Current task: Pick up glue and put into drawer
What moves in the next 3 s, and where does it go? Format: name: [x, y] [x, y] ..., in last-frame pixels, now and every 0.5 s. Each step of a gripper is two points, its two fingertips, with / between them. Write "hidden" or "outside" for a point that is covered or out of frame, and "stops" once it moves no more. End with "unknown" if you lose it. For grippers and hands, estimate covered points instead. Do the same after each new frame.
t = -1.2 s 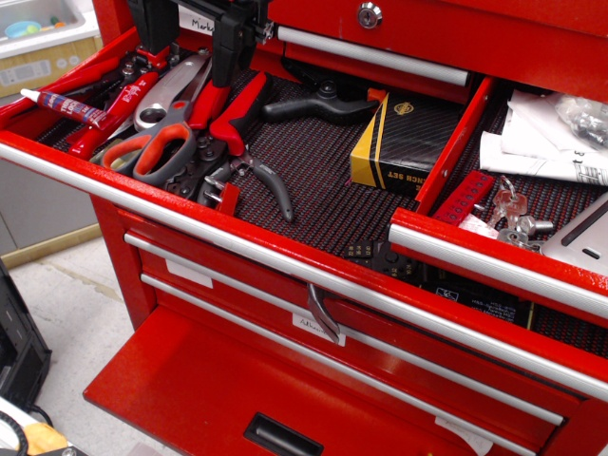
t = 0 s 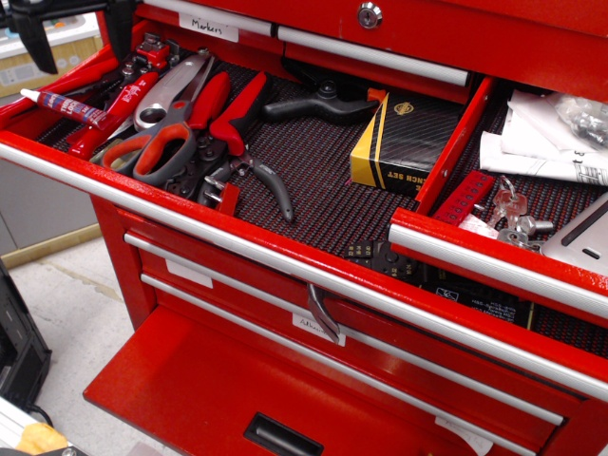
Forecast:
purple glue tube with white cap: [67, 107] [65, 110] [64, 112] [86, 84] [123, 36] [278, 35] [432, 34]
black robot gripper: [50, 72]/[122, 55] [43, 98]/[111, 80] [35, 124]/[100, 105] [63, 101]/[112, 84] [114, 44]/[140, 32] [262, 43]/[291, 29] [410, 42]/[442, 26]

